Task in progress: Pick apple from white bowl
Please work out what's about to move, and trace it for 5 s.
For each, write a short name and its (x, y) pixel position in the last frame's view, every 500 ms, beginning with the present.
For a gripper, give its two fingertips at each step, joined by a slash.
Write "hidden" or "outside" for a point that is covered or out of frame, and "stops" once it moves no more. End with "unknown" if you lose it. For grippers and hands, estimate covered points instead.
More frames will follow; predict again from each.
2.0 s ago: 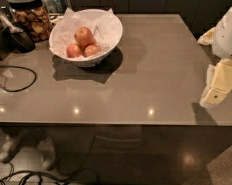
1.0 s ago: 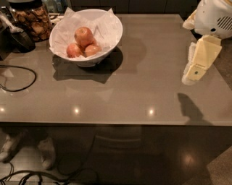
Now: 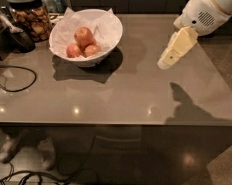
robot gripper: (162, 65)/(175, 24) (157, 59)/(170, 23) (152, 53)/(166, 22) (145, 52)/(160, 23) (129, 50)/(147, 22) (122, 48)/(141, 19) (119, 45)/(140, 16) (111, 39)/(133, 11) (105, 37)/(127, 8) (96, 33)/(118, 7) (90, 31)/(112, 7)

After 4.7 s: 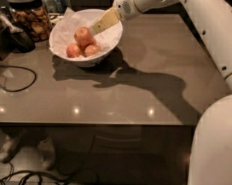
robot gripper: (92, 31)/(114, 7) (90, 31)/(111, 7) (84, 30)/(105, 8) (78, 29)/(98, 7) (76, 29)/(95, 8) (75, 32)/(93, 10) (73, 35)/(90, 12) (72, 37)/(88, 13) (71, 38)/(87, 13) stops

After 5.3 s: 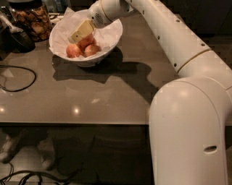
red apple: (84, 37) (84, 37) (84, 37) (84, 37) (83, 37) (83, 37) (83, 37) (83, 32) (84, 23) (84, 14) (80, 6)
robot gripper: (71, 40)/(87, 14) (73, 44)/(88, 20) (75, 45)/(90, 22) (77, 45)/(88, 24) (77, 42)/(84, 30) (77, 42)/(83, 30) (77, 42)/(83, 30) (77, 36)/(83, 25) (76, 26)/(83, 16) (75, 16)/(83, 7) (71, 6)/(80, 0)

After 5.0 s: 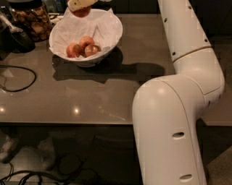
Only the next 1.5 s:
red apple: (80, 6) (76, 2) (74, 1) (75, 0)

